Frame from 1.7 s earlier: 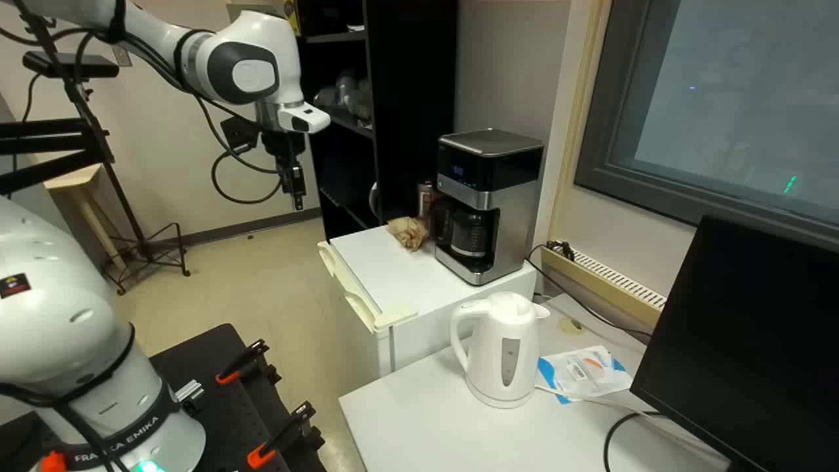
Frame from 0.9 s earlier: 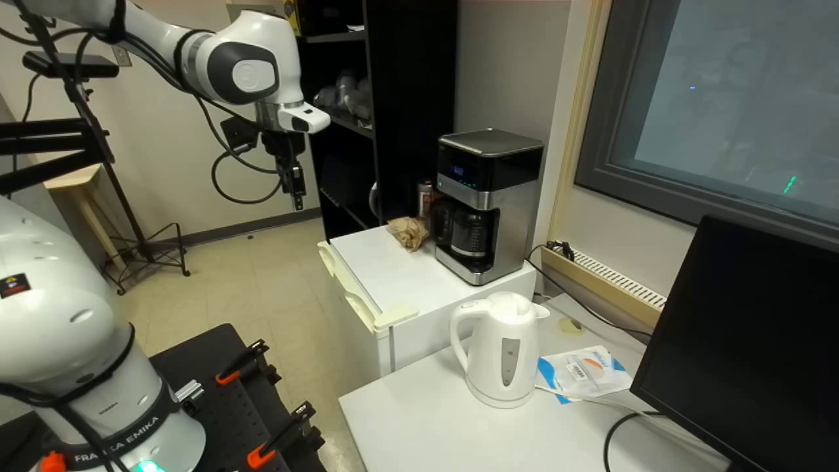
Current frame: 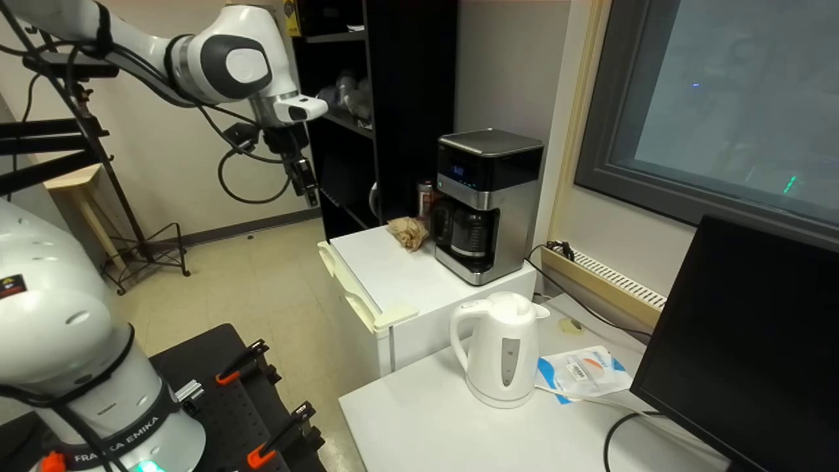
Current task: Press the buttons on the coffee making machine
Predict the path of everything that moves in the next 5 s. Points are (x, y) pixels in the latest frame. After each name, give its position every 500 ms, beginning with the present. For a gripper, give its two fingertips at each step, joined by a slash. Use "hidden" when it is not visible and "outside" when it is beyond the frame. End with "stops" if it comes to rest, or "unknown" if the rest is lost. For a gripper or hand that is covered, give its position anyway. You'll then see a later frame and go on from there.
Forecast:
gripper: (316, 207)/(303, 195) (338, 203)/(330, 196) (363, 191)/(363, 187) (389, 182)/(391, 179) (407, 185)/(407, 185) (422, 179)/(422, 179) (429, 177)/(429, 177) (437, 187)/(437, 186) (448, 192)/(448, 191) (456, 189)/(456, 189) (460, 188)/(460, 188)

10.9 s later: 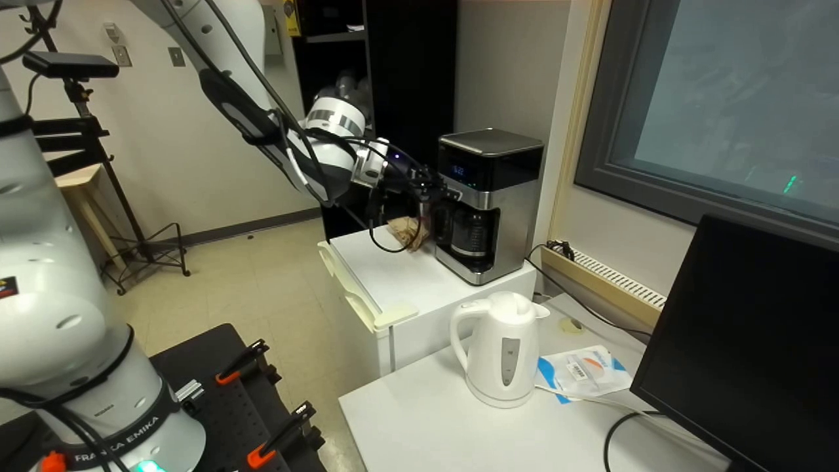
gripper: (460, 194)/(460, 194) (462, 191)/(462, 191) (466, 188)/(466, 188) (469, 190)/(469, 190) (470, 193)/(470, 192) (472, 192)/(471, 192) (472, 192)/(472, 192) (472, 194)/(472, 194) (469, 193)/(469, 192) (446, 185)/(446, 184) (424, 180)/(424, 180)

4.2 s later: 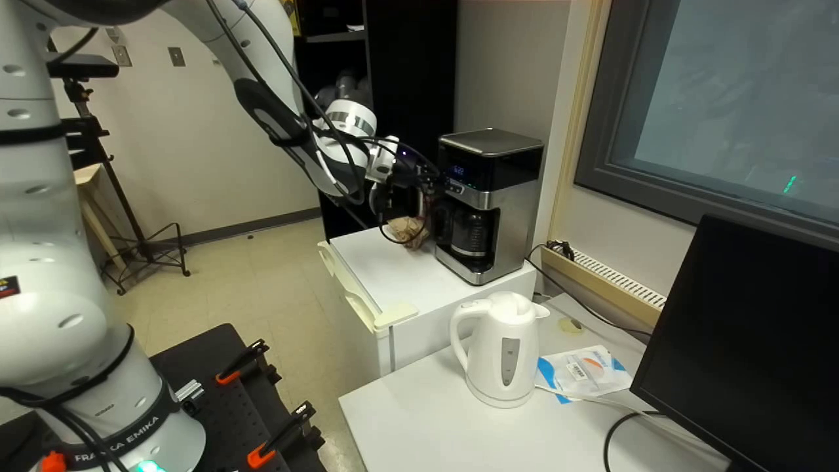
gripper: (462, 188)/(462, 188) (436, 183)/(436, 183) (420, 178)/(420, 178) (421, 179)/(421, 179) (426, 182)/(426, 182) (434, 185)/(434, 185) stops

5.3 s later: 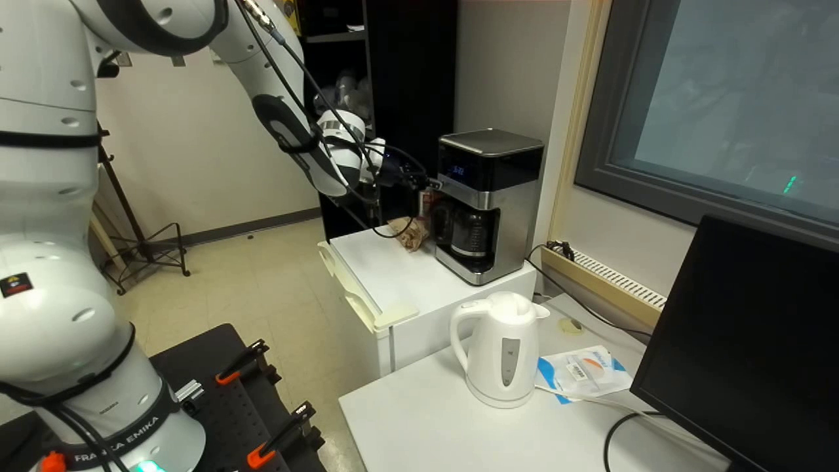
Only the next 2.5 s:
gripper: (439, 185)/(439, 184) (439, 184)/(438, 184) (425, 178)/(424, 177) (406, 181)/(406, 181) (386, 189)/(386, 189) (367, 207)/(367, 206)

